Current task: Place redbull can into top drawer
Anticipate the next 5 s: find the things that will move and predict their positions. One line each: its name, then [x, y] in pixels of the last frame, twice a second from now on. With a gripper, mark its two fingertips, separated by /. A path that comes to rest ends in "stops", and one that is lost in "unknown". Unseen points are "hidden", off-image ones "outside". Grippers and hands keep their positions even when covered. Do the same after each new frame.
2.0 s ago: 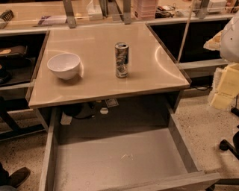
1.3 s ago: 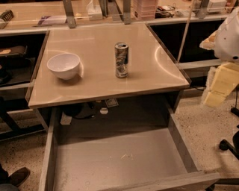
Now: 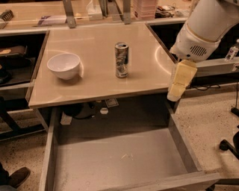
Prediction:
Red Bull can: [122, 60] [122, 60] [122, 60] [122, 60] [122, 60] [122, 60] [122, 60] [122, 60] [122, 60] [129, 66] [140, 76]
robot gripper with yellow fingers: [173, 99]/[170, 51] [162, 88]/[166, 49] [151, 76]/[159, 47] [138, 69]/[147, 44] [124, 63]/[133, 42] [116, 63]/[125, 43] [112, 62]/[121, 46] [114, 60]/[118, 51] [115, 59]/[118, 53] [121, 65]/[124, 59] [131, 74]/[134, 67]

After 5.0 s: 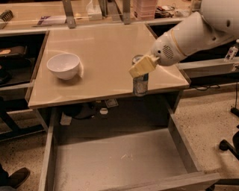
Red Bull can: [140, 76] [142, 98] [139, 107] [133, 119] [127, 130] [123, 137] [123, 134] [125, 134] [127, 136] [130, 138] [133, 140]
robot gripper with yellow fingers: [131, 74]/[134, 67] [132, 96]/[135, 88] [128, 105]/[132, 97] [123, 117]/[126, 110] [117, 129]/[121, 122] [114, 136]/[117, 129] [114, 134]/[117, 127] [115, 133]/[119, 127] [117, 135]/[121, 129] [120, 137]/[123, 130] [123, 138]/[126, 132]

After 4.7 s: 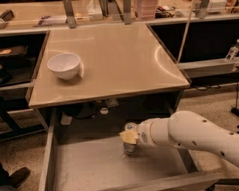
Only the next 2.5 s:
Red Bull can: [130, 138] [134, 140] [137, 143] [138, 144] stops
robot gripper with yellow fingers: [121, 137]/[124, 131] [124, 139]/[128, 132] [127, 140]/[131, 134] stops

